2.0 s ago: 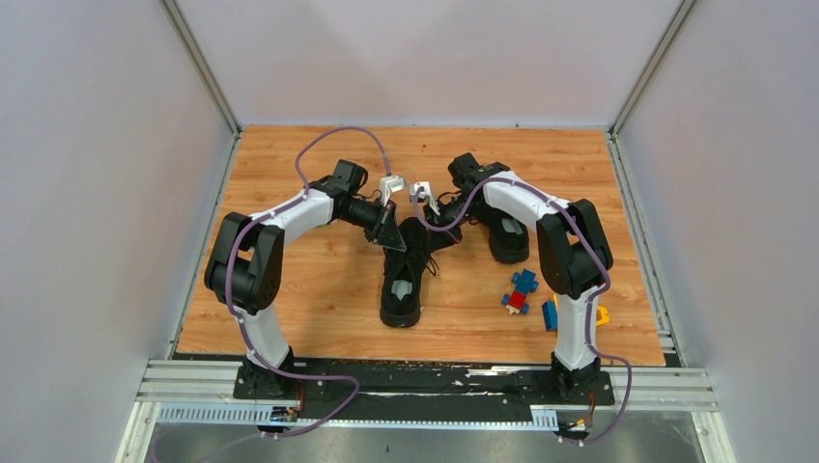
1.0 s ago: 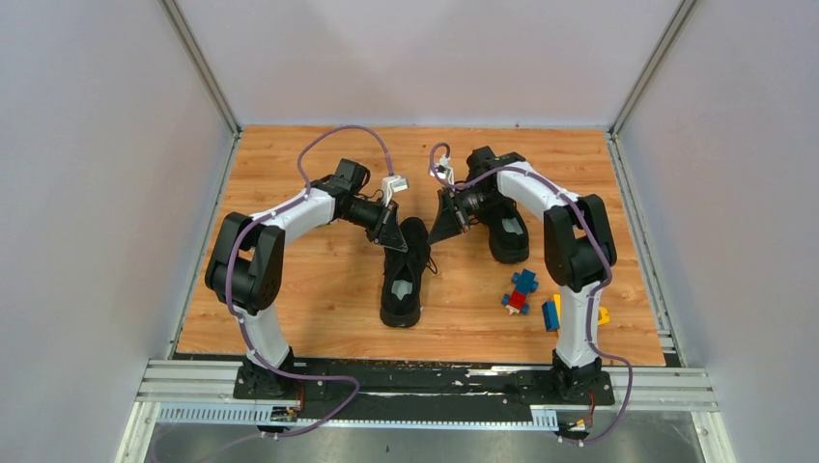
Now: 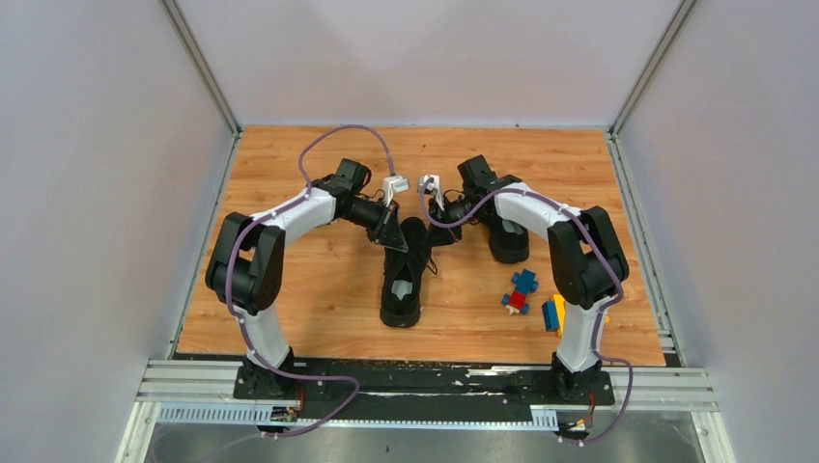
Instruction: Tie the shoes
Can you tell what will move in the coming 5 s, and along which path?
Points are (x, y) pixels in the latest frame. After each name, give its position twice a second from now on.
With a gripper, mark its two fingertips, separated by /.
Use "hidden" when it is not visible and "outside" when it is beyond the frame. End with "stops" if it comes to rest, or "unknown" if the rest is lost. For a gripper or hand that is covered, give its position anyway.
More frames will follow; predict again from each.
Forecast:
robot's left gripper: (409, 250)/(409, 250) (409, 250)/(409, 250) (410, 250)/(410, 250) (410, 250)/(410, 250) (410, 249)/(410, 249) (409, 250)/(409, 250) (409, 250)/(409, 250) (409, 250)/(409, 250) (408, 249)/(409, 250) (391, 230)/(401, 236) (374, 226)/(384, 233)
robot's right gripper: (424, 246)/(424, 245) (427, 243)/(427, 243) (422, 240)/(422, 240) (428, 262)/(428, 262) (442, 275)/(445, 269) (435, 293)/(442, 284) (428, 273)/(437, 261) (433, 271)/(434, 270) (445, 281)/(445, 280) (449, 283)/(449, 282) (446, 274)/(446, 274)

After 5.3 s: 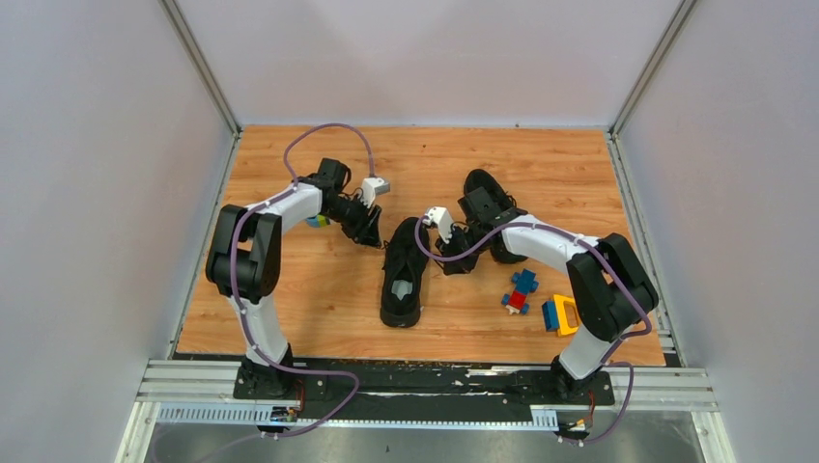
robot's left gripper: (376, 239)/(382, 246) (388, 245)/(390, 249) (377, 244)/(377, 244) (351, 239)/(351, 239) (345, 246)/(345, 246) (369, 226)/(378, 224) (395, 223)/(401, 219) (399, 221)/(399, 221) (394, 220)/(394, 220) stops
robot's right gripper: (445, 273)/(445, 273) (444, 271)/(444, 271) (446, 270)/(446, 269) (447, 269)/(447, 269) (441, 272)/(442, 271) (444, 264)/(444, 264) (443, 263)/(444, 263) (446, 264)/(451, 257) (451, 270)/(452, 268) (437, 265)/(439, 260) (431, 264)/(436, 254)

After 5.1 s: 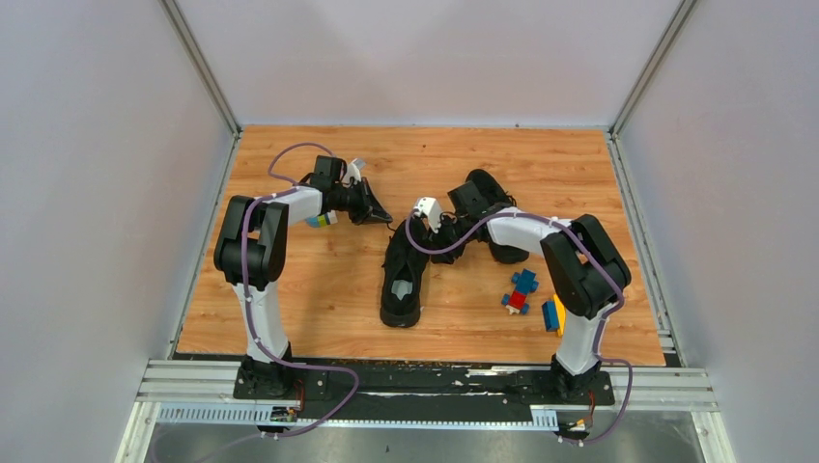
robot's left gripper: (391, 218)/(391, 218) (391, 219)/(391, 219) (365, 206)/(365, 206) (308, 219)/(308, 219) (288, 224)/(288, 224) (277, 219)/(277, 219) (262, 228)/(262, 228) (255, 237)/(255, 237) (256, 243)/(256, 243) (292, 225)/(292, 225) (288, 221)/(312, 210)
robot's right gripper: (432, 262)/(436, 253) (430, 256)/(431, 254) (452, 265)/(452, 264) (470, 269)/(470, 269) (504, 263)/(505, 262) (534, 257)/(535, 257) (553, 262)/(553, 262) (557, 263)/(557, 262) (567, 260)/(567, 260) (526, 244)/(527, 244) (495, 208)/(503, 205)

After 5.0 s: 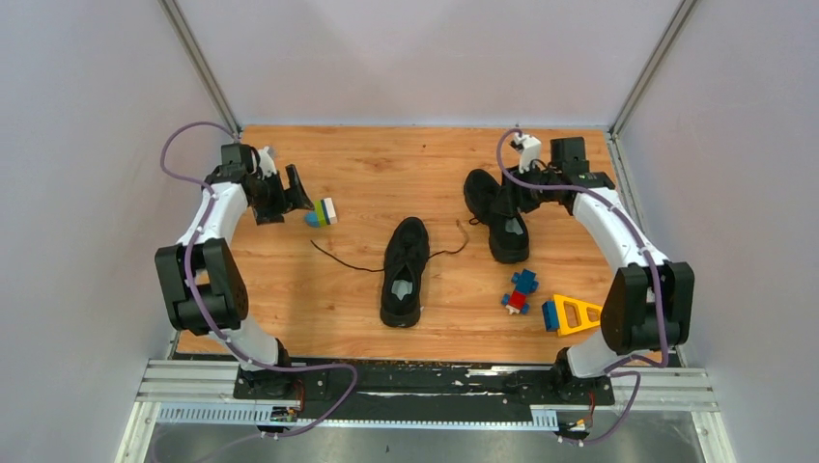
robot's left gripper: (287, 218)/(313, 207) (276, 209)/(297, 192) (243, 189)/(273, 179) (248, 193)/(277, 182) (257, 192)/(284, 182) (258, 192)/(284, 182) (271, 183)/(293, 182) (341, 199)/(352, 216) (375, 220)/(379, 234) (377, 232)/(377, 232) (376, 233)/(376, 233)
robot's right gripper: (491, 209)/(501, 204) (403, 210)/(407, 196) (366, 296)/(364, 285) (371, 282)/(370, 271) (362, 270)/(361, 259) (372, 264)/(372, 260) (369, 249)/(369, 248) (381, 215)/(381, 215) (377, 222)/(377, 222) (385, 232)/(387, 226) (388, 241)/(390, 237)

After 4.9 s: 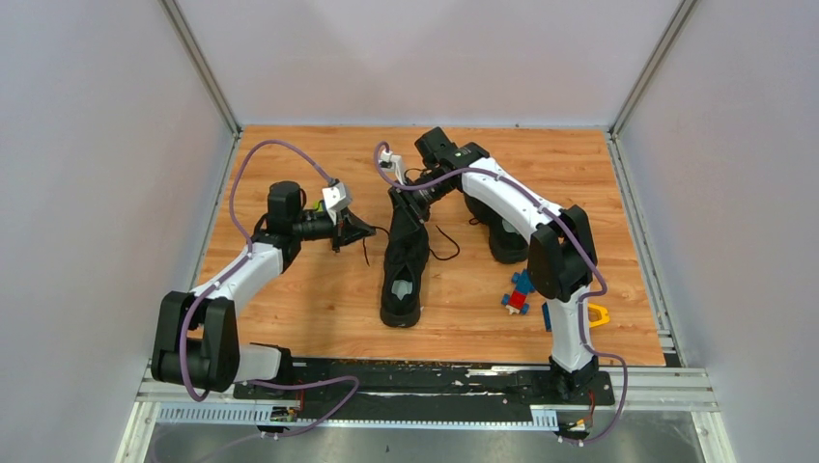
robot's left gripper: (376, 232)/(376, 232) (375, 235)/(375, 235) (375, 236)/(375, 236) (375, 236)/(375, 236) (377, 236)/(377, 236) (392, 243)/(392, 243) (400, 243)/(401, 247) (377, 226)/(383, 238) (390, 217)/(403, 234) (409, 211)/(417, 226) (409, 226)/(414, 235)
robot's right gripper: (390, 240)/(392, 236) (386, 239)/(387, 238) (384, 235)/(385, 233) (382, 238)/(383, 236) (386, 227)/(386, 227) (392, 220)/(392, 219) (403, 214)/(403, 214) (408, 206)/(408, 205) stops

